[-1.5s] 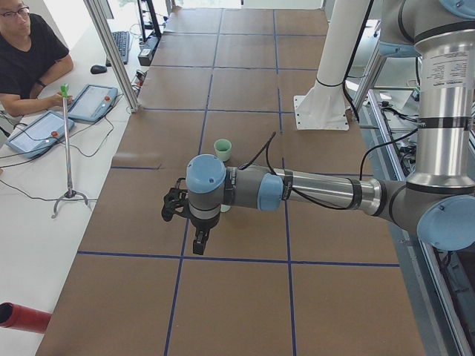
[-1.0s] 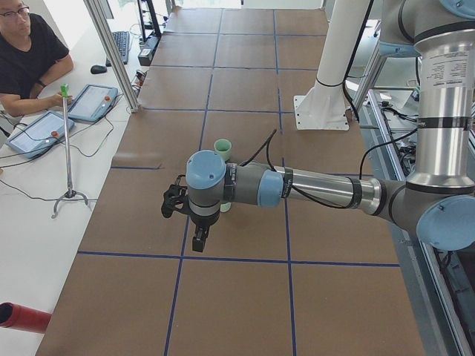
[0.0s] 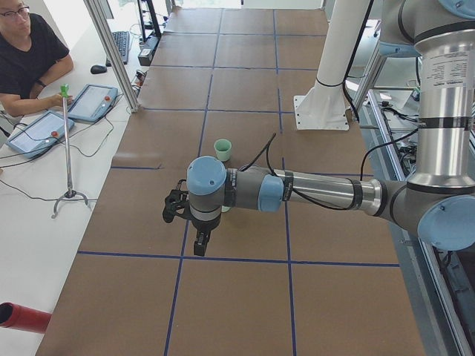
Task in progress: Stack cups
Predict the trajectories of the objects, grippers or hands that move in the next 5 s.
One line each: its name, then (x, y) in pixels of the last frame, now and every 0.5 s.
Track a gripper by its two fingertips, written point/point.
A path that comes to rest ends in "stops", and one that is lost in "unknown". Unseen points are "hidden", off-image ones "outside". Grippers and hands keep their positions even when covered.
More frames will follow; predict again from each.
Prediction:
light green cup: (223, 201) (223, 201) (223, 201) (223, 201) (223, 201) (223, 201) (223, 201) (218, 181) (213, 159) (211, 144) (213, 138)
black robot gripper: (199, 256)/(202, 245) (204, 239)/(206, 230) (209, 224)/(211, 215) (216, 218)/(217, 209) (219, 218)/(219, 209) (221, 218)/(221, 209) (223, 218)/(223, 209) (220, 195)/(220, 187) (217, 170)/(216, 164) (218, 152)/(215, 147) (220, 145)/(217, 140)

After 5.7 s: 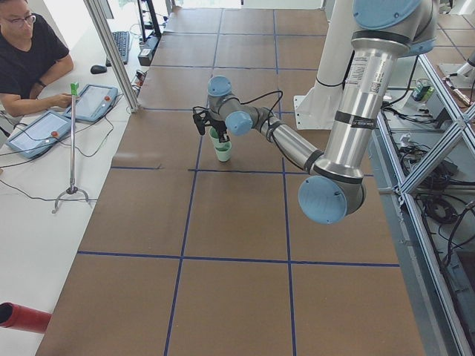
light green cup: (217, 137) (220, 141) (222, 146) stops
black robot gripper: (223, 142)/(220, 137) (224, 144)/(222, 139) (225, 146)/(223, 140) (222, 156)/(221, 150) (216, 175)/(216, 168) (212, 196)/(213, 188) (213, 223)/(215, 214) (214, 249)/(216, 239) (216, 268)/(218, 257) (221, 267)/(223, 257) (219, 264)/(221, 253)

